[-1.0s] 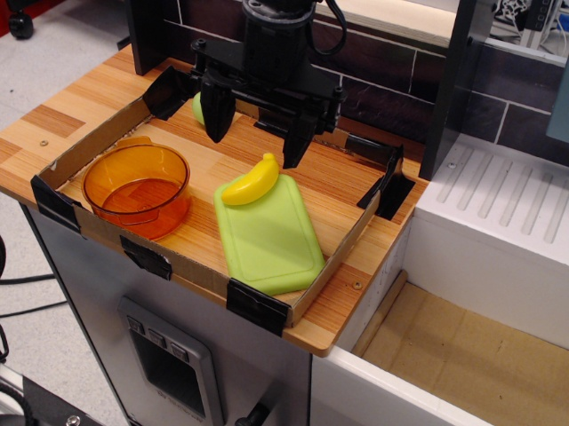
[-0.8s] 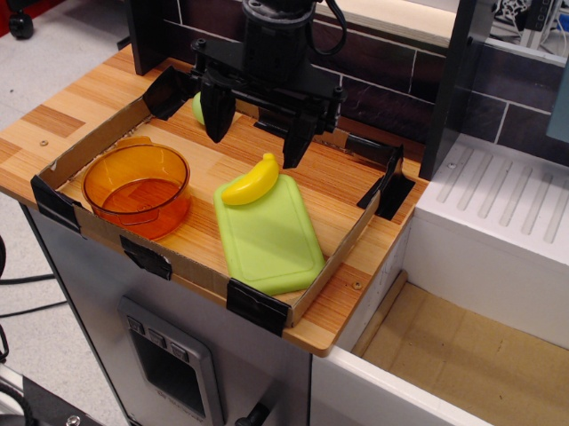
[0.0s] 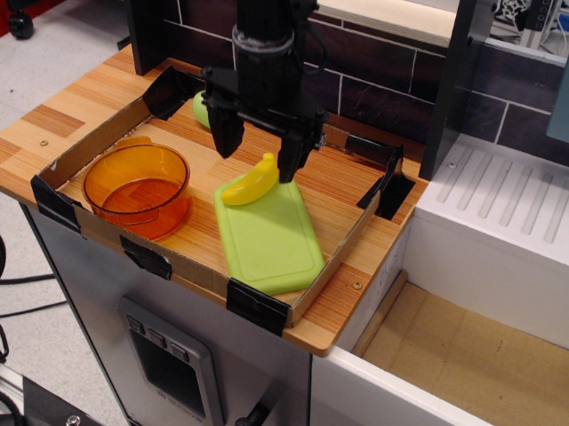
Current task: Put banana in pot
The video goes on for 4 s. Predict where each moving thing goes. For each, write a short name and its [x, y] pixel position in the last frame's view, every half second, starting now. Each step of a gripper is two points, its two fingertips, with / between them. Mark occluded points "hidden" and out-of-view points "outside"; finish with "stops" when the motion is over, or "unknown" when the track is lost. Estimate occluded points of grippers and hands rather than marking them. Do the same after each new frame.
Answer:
yellow toy banana: [252, 184] [252, 184] [252, 184] [254, 182] [253, 167] [201, 149] [132, 171] [136, 195] [151, 208]
black robot gripper: [225, 157]/[284, 183] [234, 170]/[291, 194] [237, 176]/[293, 201] [248, 179]/[279, 193] [250, 163]/[280, 177] [199, 145]/[228, 159] [132, 166]/[159, 179] [122, 168]/[161, 185] [120, 137]/[175, 156]

